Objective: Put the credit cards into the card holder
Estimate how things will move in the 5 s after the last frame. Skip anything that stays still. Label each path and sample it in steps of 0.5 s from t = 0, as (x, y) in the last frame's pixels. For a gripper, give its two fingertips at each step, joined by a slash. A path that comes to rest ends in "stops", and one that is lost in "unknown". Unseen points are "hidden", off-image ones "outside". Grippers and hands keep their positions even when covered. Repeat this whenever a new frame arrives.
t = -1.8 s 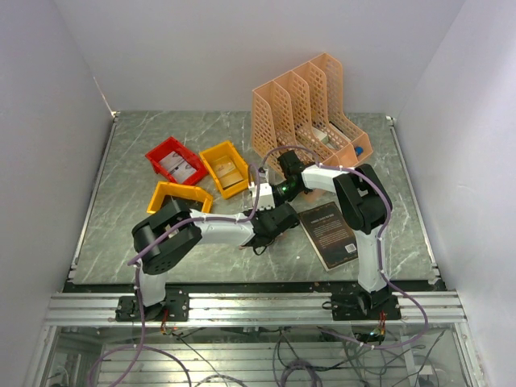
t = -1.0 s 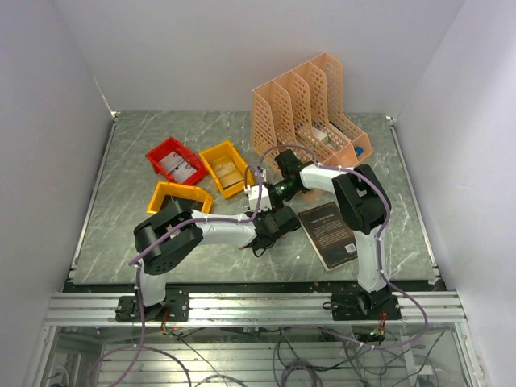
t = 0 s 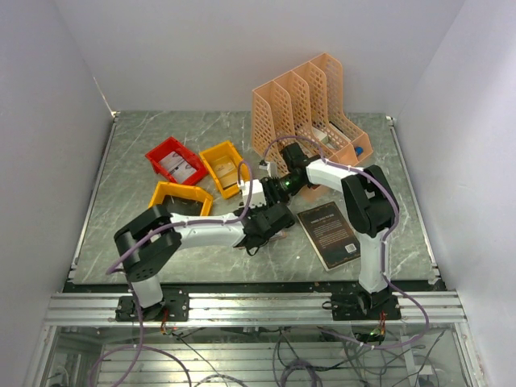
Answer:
robot's left gripper: (254, 218)/(263, 216) (239, 222)/(258, 221) (228, 218)/(242, 216) (233, 228)/(241, 225) (235, 232)/(235, 232) (238, 229)/(238, 229) (239, 229)/(239, 229) (238, 229)/(238, 229) (240, 229)/(240, 229) (240, 229)/(241, 229) (239, 228)/(244, 227)
robot's right gripper: (259, 215)/(263, 213) (260, 209)/(262, 208) (256, 216)/(256, 215) (256, 224)/(256, 224) stops

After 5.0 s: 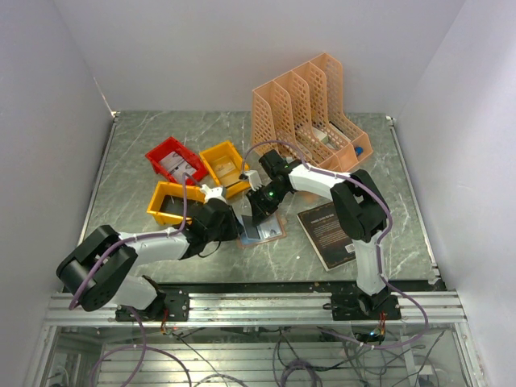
yellow bin with black cards: (180, 204) (180, 204) (180, 204) (180, 204) (180, 204) (180, 204) (180, 204) (180, 204) (180, 204) (172, 204) (153, 202)
robot's left gripper: (239, 228)/(243, 228) (240, 224)/(248, 223) (252, 223)/(259, 223) (262, 226)/(263, 226) (261, 219)/(262, 219) (239, 209)/(240, 209) (228, 201)/(230, 201) (218, 183)/(221, 184) (215, 200)/(215, 200) (213, 212)/(213, 212) (179, 205)/(179, 205)
robot's right gripper: (254, 225)/(256, 223) (258, 217)/(261, 214) (270, 200)/(273, 198) stops

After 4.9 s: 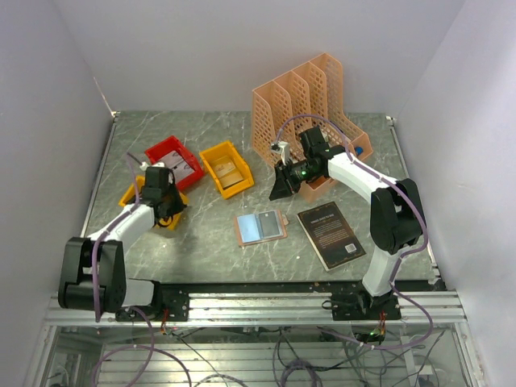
robot's left gripper: (182, 207)/(182, 207) (177, 187)/(179, 186) (163, 162)/(174, 162) (162, 152)/(172, 156) (167, 161)/(179, 166) (170, 165)/(176, 168) (166, 161)/(174, 164) (168, 163)/(175, 166) (168, 162)/(174, 165) (167, 162)/(171, 164) (162, 154)/(166, 156)

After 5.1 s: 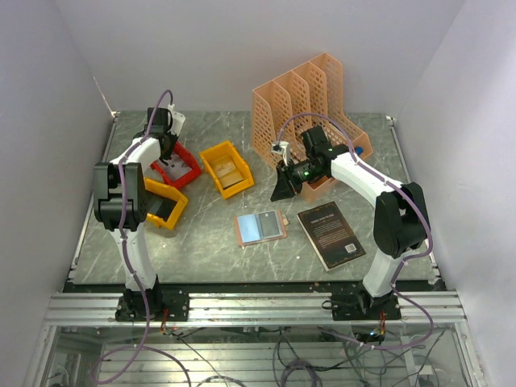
red bin with white cards: (172, 163) (172, 163) (171, 163) (170, 162) (166, 160) (164, 158) (163, 157) (162, 156) stops
white card with black stripe: (168, 161) (168, 161) (167, 161) (166, 161) (163, 159) (160, 157) (159, 156) (158, 155) (157, 154) hidden hidden
robot's left gripper: (161, 154)/(165, 155) (163, 150)/(171, 153) (167, 158)/(174, 161) (167, 158)/(171, 160) (158, 154)/(162, 155) (153, 151)/(156, 152) (150, 149)/(153, 150) (149, 149)/(151, 150) (151, 149)/(151, 149) (147, 140)/(147, 140) (143, 136)/(143, 136)

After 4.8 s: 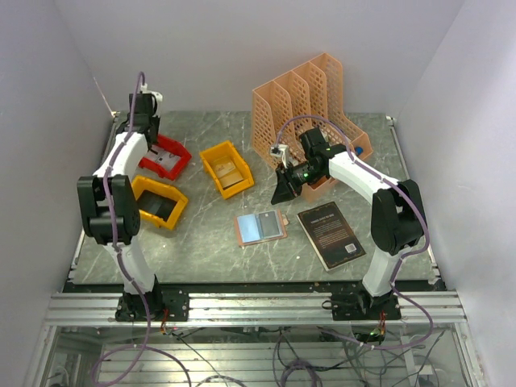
white card with black stripe: hidden (146, 135) (171, 140) (201, 142) (218, 145) (231, 154) (243, 182) (252, 194) (258, 197) (259, 200) (260, 204)
robot's left gripper: (145, 138)/(145, 138) (137, 134)/(137, 134) (167, 141)/(167, 141) (195, 139)/(195, 139) (212, 150)/(212, 150) (220, 147)/(220, 147) (239, 181)/(239, 181) (247, 193)/(247, 193) (254, 195)/(254, 195) (258, 195)/(258, 195) (252, 187)/(257, 192)
robot's right gripper: (272, 202)/(273, 201) (272, 203)/(273, 201) (271, 204)/(272, 202) (269, 204)/(270, 203) (269, 202)/(269, 201) (272, 196)/(272, 195) (281, 188)/(282, 186) (279, 197)/(276, 189) (271, 207)/(268, 200) (267, 201)/(266, 201) (264, 195)/(264, 194)

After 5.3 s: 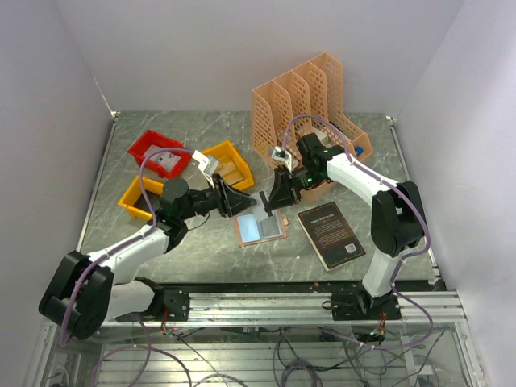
white card with black stripe: (260, 206) (261, 208) (261, 210) (257, 216) (250, 224) (250, 226) (250, 227) (249, 227) (245, 226) stops
robot's left gripper: (252, 197)/(255, 201) (254, 200)/(255, 201) (256, 201)/(256, 201) (248, 207)/(248, 207) (244, 216)/(244, 216) (244, 219)/(244, 219) (245, 219)/(245, 219) (242, 217)/(242, 217) (238, 217)/(238, 217) stops
robot's right gripper: (265, 209)/(265, 208) (266, 212)/(266, 211) (266, 212)/(266, 212) (272, 209)/(271, 203) (282, 216)/(282, 202) (289, 227)/(286, 213) (289, 225)/(287, 217) (282, 224)/(281, 218) stops

